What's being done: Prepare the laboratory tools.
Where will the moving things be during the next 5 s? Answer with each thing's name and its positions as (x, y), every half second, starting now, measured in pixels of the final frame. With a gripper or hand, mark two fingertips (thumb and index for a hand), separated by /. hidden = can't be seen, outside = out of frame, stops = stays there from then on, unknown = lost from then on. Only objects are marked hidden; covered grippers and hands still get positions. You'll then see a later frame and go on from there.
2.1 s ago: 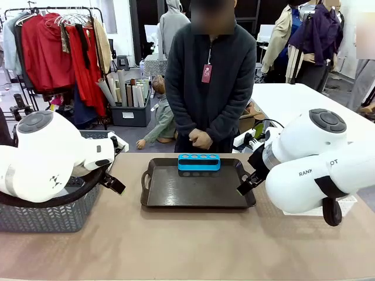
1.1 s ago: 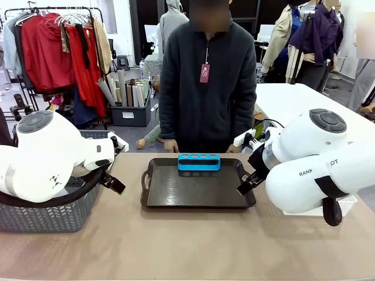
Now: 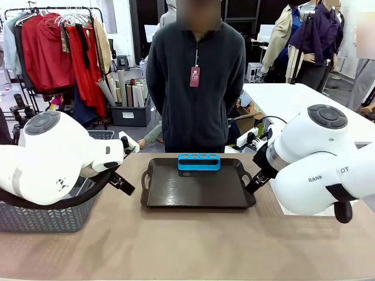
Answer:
robot's left gripper: (132, 193)/(114, 180) (135, 189)/(118, 174) (135, 191)/(118, 176) (135, 191)/(118, 176) (137, 195)/(122, 181) (127, 156)/(111, 144) (126, 124)/(110, 111) (120, 103)/(105, 91) (121, 105)/(105, 92) (126, 97)/(111, 86) (127, 94)/(112, 84)
robot's right gripper: (267, 176)/(249, 191) (267, 175)/(249, 192) (269, 175)/(251, 192) (269, 175)/(251, 192) (255, 178)/(237, 193) (248, 146)/(231, 159) (263, 116)/(248, 122) (274, 94)/(259, 99) (274, 96)/(259, 101) (267, 83)/(253, 87) (265, 82)/(253, 86)

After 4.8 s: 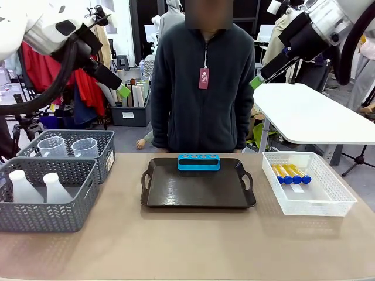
blue-capped test tube of yellow liquid: (300, 174) (300, 174) (300, 174) (300, 174) (296, 167) (269, 132) (234, 86) (207, 39) (202, 8) (201, 6) (203, 9)
hand on the right: (236, 155)/(238, 160) (245, 147)/(249, 151) (270, 134)/(277, 137) (292, 158)/(302, 160) (296, 168)/(307, 172) (269, 129)/(276, 128) (234, 78)/(236, 72) (208, 28)/(202, 30) (210, 0)/(203, 0) stops
robot's left gripper: (127, 94)/(112, 84) (127, 94)/(112, 84) (127, 95)/(113, 84) (127, 95)/(112, 85) (101, 111)/(86, 102) (89, 115)/(72, 108) (90, 116)/(72, 109) (84, 131)/(64, 124) (85, 137)/(64, 133) (83, 153)/(61, 149) (86, 158)/(65, 155)

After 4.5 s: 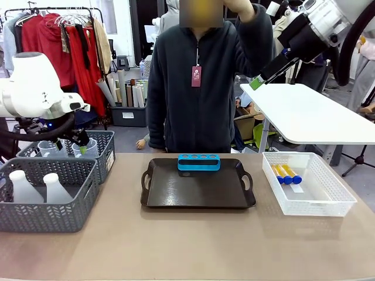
blue-capped test tube of yellow liquid: (201, 6) (203, 9) (206, 59) (210, 108) (213, 157) stops
blue-capped test tube of yellow liquid: (292, 174) (292, 174) (292, 174) (292, 174) (292, 174) (292, 174) (292, 174) (292, 174) (291, 150) (227, 87) (209, 40)
clear plastic measuring cup: (86, 152) (86, 152) (86, 152) (86, 152) (87, 152) (84, 144) (89, 113) (95, 81) (102, 63) (103, 66) (120, 65)
hand on the left: (164, 156)/(161, 160) (164, 156)/(161, 160) (168, 154)/(164, 158) (171, 152)/(168, 156) (175, 150)/(172, 154) (177, 150)/(174, 154) (174, 150)/(171, 154) (170, 150)/(167, 154) (166, 152)/(163, 156) (167, 155)/(163, 159) (167, 155)/(163, 159)
hand on the right: (209, 0)/(202, 0) (210, 0)/(203, 0) (212, 49)/(206, 48) (213, 98)/(208, 97) (214, 147)/(211, 145) (225, 137)/(227, 139) (258, 155)/(267, 159) (289, 176)/(303, 180) (288, 152)/(301, 149) (220, 79)/(229, 73) (210, 27)/(208, 21)
robot's left gripper: (83, 153)/(61, 149) (86, 158)/(65, 155) (88, 161)/(68, 158) (84, 162)/(72, 160) (79, 162)/(76, 161) (76, 154)/(73, 153) (74, 120)/(71, 119) (79, 83)/(76, 82) (82, 65)/(80, 64) (83, 68)/(81, 67) (97, 62)/(95, 60)

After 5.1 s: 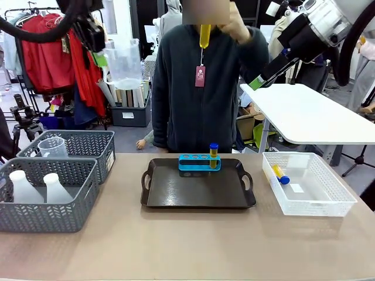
blue-capped test tube of yellow liquid: (206, 30) (206, 4) (205, 11) (203, 50) (202, 109) (204, 134) (204, 150) (204, 156) (204, 156) (204, 156) hidden
clear plastic measuring cup: (123, 64) (156, 87) (182, 116) (194, 131) (197, 136) (198, 138) (197, 136) (201, 140) (209, 149) (216, 161) (220, 172)
hand on the left: (167, 155)/(163, 159) (167, 156)/(163, 160) (167, 155)/(164, 160) (168, 154)/(164, 158) (169, 152)/(166, 156) (169, 151)/(166, 154) (171, 150)/(168, 154) (172, 150)/(169, 153) stops
hand on the right: (207, 17)/(204, 11) (214, 0)/(207, 0) (212, 6)/(206, 6) (204, 39)/(200, 34) (202, 99)/(201, 95) (204, 124)/(204, 119) (205, 140)/(205, 135) (214, 139)/(215, 136) (228, 128)/(233, 129) (258, 141)/(267, 143) (280, 167)/(291, 169)
robot's left gripper: (105, 66)/(103, 65) (135, 86)/(133, 85) (166, 119)/(164, 117) (179, 133)/(178, 131) (179, 135)/(178, 133) (182, 140)/(181, 138) (180, 134)/(178, 132) (180, 135)/(179, 133) (185, 144)/(184, 142) (202, 160)/(201, 158) (207, 174)/(206, 171)

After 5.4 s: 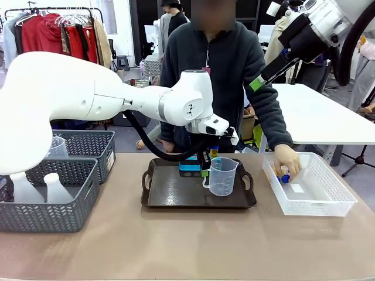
blue-capped test tube of yellow liquid: (281, 174) (278, 144) (246, 89) (214, 31) (210, 4) (206, 3) (204, 3) (202, 12) (199, 63) (197, 102) (196, 140)
hand on the left: (173, 150)/(169, 153) (173, 150)/(169, 154) (172, 152)/(169, 155) (171, 154)/(167, 158) (169, 153)/(165, 157) (168, 155)/(165, 159) (167, 155)/(164, 159) (167, 155)/(163, 160) (167, 154)/(164, 158) (170, 152)/(166, 156) (172, 151)/(169, 154)
hand on the right: (279, 174)/(291, 179) (275, 140)/(285, 140) (245, 79)/(249, 76) (217, 18)/(215, 10) (224, 0)/(216, 0) (220, 0)/(211, 0) (217, 0)/(208, 0) (208, 3)/(202, 0) (198, 48)/(195, 42) (197, 86)/(193, 81) (196, 125)/(192, 121)
robot's left gripper: (206, 176)/(205, 173) (206, 178)/(203, 171) (206, 171)/(202, 157) (203, 165)/(198, 151) (192, 149)/(185, 135) (170, 123)/(158, 109) (139, 105)/(119, 94) (140, 106)/(120, 95) (120, 114)/(97, 101) (83, 138)/(55, 128) (71, 162)/(41, 159)

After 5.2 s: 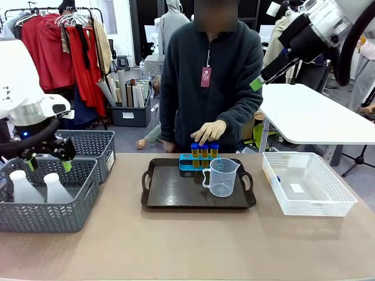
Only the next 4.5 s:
blue-capped test tube of yellow liquid: (272, 175) (272, 175) (272, 175) (275, 175) (278, 175) (274, 148) (227, 91) (204, 43) (197, 12) (195, 2)
white plastic conical flask: (58, 195) (58, 195) (58, 195) (58, 195) (59, 196) (59, 195) (52, 170) (60, 123) (75, 84) (84, 68)
hand on the left: (173, 150)/(170, 153) (176, 150)/(173, 153) (176, 151)/(173, 154) (174, 151)/(171, 154) (172, 150)/(169, 153) (166, 152)/(163, 155) (162, 155)/(159, 159) (160, 156)/(156, 160) stops
hand on the right: (195, 140)/(191, 136) (230, 133)/(236, 137) (249, 129)/(256, 132) (262, 146)/(271, 150) (273, 168)/(284, 174) (269, 140)/(279, 146) (224, 84)/(229, 79) (204, 31)/(204, 24) (203, 4)/(198, 2) (205, 0)/(198, 0)
robot's left gripper: (66, 170)/(36, 168) (62, 178)/(33, 177) (63, 178)/(34, 176) (65, 184)/(37, 182) (61, 187)/(44, 185) (59, 186)/(47, 185) (53, 161)/(40, 160) (57, 112)/(44, 109) (72, 70)/(59, 67) (84, 49)/(71, 46)

